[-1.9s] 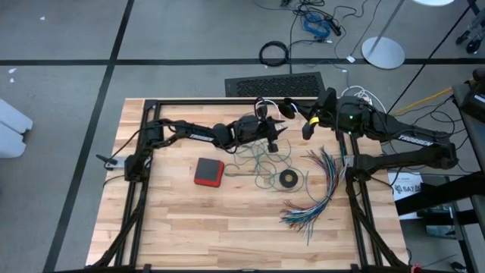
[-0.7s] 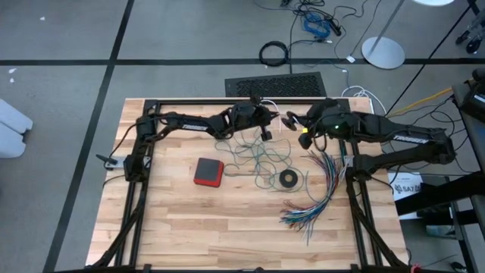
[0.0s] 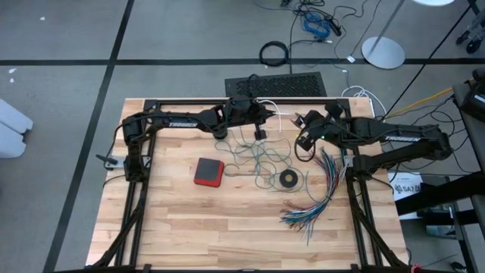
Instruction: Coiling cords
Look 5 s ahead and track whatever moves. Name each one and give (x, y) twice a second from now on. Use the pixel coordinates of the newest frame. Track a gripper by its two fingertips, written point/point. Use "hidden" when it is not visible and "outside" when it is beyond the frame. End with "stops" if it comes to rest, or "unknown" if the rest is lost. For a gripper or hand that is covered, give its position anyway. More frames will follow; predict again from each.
robot's left gripper: (274, 111)/(275, 111) (279, 123)/(279, 123) (283, 130)/(283, 130) (283, 127)/(283, 127) (278, 116)/(279, 117) (277, 115)/(278, 116) (277, 113)/(277, 114) (275, 115)/(276, 116) (276, 115)/(276, 118) (279, 123)/(279, 125) (284, 122)/(284, 124)
robot's right gripper: (305, 120)/(305, 120) (298, 115)/(298, 115) (291, 110)/(291, 110) (283, 107)/(283, 107) (292, 114)/(292, 114) (292, 116)/(292, 116) (291, 122)/(291, 122) (291, 122)/(291, 122) (290, 122)/(290, 122) (292, 111)/(292, 111) (291, 107)/(291, 107)

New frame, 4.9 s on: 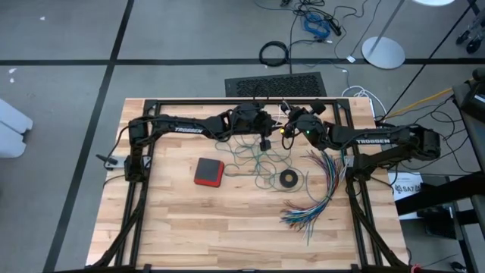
robot's left gripper: (281, 122)/(282, 125) (281, 126)/(282, 128) (280, 129)/(280, 132) (279, 129)/(279, 132) (278, 131)/(279, 133) (285, 132)/(285, 133) (287, 129)/(287, 129) (283, 119)/(283, 119) (277, 112)/(277, 112) (273, 117)/(273, 117) (278, 123)/(278, 123)
robot's right gripper: (291, 106)/(291, 106) (291, 107)/(291, 107) (297, 102)/(297, 102) (301, 102)/(301, 102) (302, 103)/(302, 103) (295, 105)/(295, 105) (288, 107)/(288, 107) (283, 112)/(283, 112) (284, 122)/(284, 122) (293, 128)/(293, 128) (291, 134)/(291, 134)

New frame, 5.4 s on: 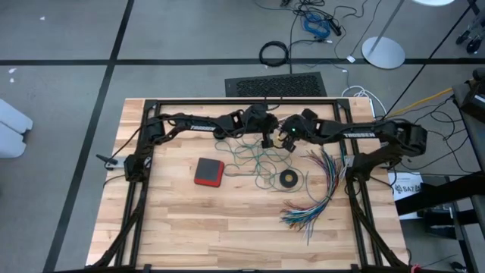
white cord: (280, 124) (278, 121) (276, 118) (276, 116) (275, 113) (274, 111) (275, 106) (276, 102) (276, 100) (282, 96) (288, 93)
robot's left gripper: (280, 123)/(280, 124) (277, 118)/(277, 119) (276, 113)/(277, 114) (277, 112)/(277, 113) (277, 118)/(278, 119) (280, 122)/(280, 124) (280, 117)/(282, 125) (284, 117)/(286, 125) stops
robot's right gripper: (290, 128)/(290, 128) (287, 117)/(287, 117) (288, 106)/(288, 106) (285, 108)/(285, 108) (283, 113)/(283, 113) (279, 114)/(279, 114) (280, 111)/(280, 111) (279, 100)/(279, 100) (277, 98)/(277, 98) (283, 91)/(283, 91) (290, 87)/(290, 87)

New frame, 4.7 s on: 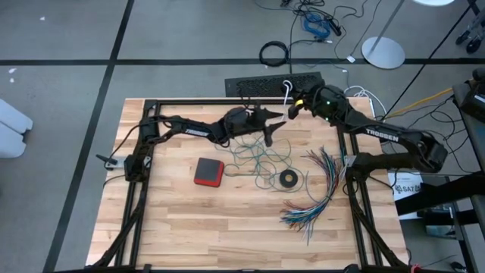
white cord: (286, 94) (289, 92) (288, 92) (287, 92) (286, 94) (283, 96) (282, 100) (287, 109) (290, 114) (289, 114) (284, 111)
robot's left gripper: (283, 113)/(286, 121) (284, 113)/(287, 121) (286, 117)/(288, 122) (287, 121)/(288, 124) (285, 116)/(285, 116) (284, 111)/(284, 111) (280, 109)/(280, 109) (278, 106)/(278, 106) (278, 106)/(278, 107) stops
robot's right gripper: (288, 89)/(288, 89) (290, 87)/(290, 87) (287, 87)/(287, 87) (286, 89)/(286, 89) (284, 91)/(284, 91) (280, 94)/(280, 94) (282, 100)/(282, 100) (290, 114)/(290, 114) (299, 120)/(299, 120) (297, 114)/(297, 114) (294, 109)/(294, 109)

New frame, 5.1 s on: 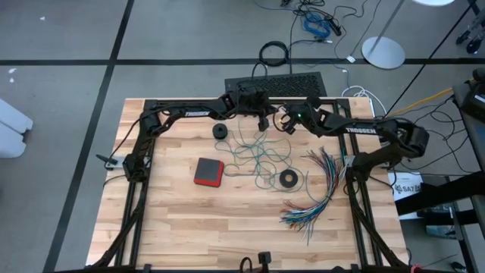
white cord: (283, 111) (278, 105) (278, 101) (280, 99) (283, 101) (288, 107) (293, 106) (292, 112) (291, 116) stops
robot's left gripper: (278, 110)/(278, 110) (280, 111)/(280, 113) (281, 113)/(281, 115) (287, 110)/(288, 112) (287, 110)/(287, 112) (285, 109)/(285, 111) (283, 110)/(283, 112) (278, 112)/(278, 114) (274, 114)/(275, 116) (270, 118)/(270, 120) (270, 120)/(270, 122)
robot's right gripper: (293, 108)/(293, 108) (285, 103)/(285, 103) (280, 100)/(280, 100) (280, 96)/(280, 96) (281, 102)/(281, 102) (287, 110)/(287, 110) (295, 107)/(295, 107) (296, 114)/(296, 114) (297, 118)/(297, 118) stops

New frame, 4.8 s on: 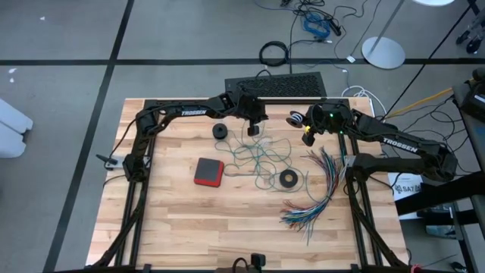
white cord: (291, 118) (291, 119) (291, 119) (292, 118) (292, 118) (293, 119) (294, 124) (297, 128) (297, 129) (292, 127) (288, 123)
robot's left gripper: (267, 116)/(267, 118) (276, 129)/(276, 133) (283, 132)/(283, 138) (284, 126)/(285, 132) (284, 128)/(285, 134) (284, 130)/(284, 130) (280, 121)/(280, 121) stops
robot's right gripper: (298, 120)/(298, 120) (298, 120)/(298, 120) (297, 118)/(297, 118) (297, 118)/(297, 118) (296, 117)/(296, 117) (297, 118)/(297, 118) (301, 128)/(301, 128) (305, 133)/(305, 133) (305, 132)/(305, 132) (296, 126)/(296, 126) (297, 117)/(297, 117)

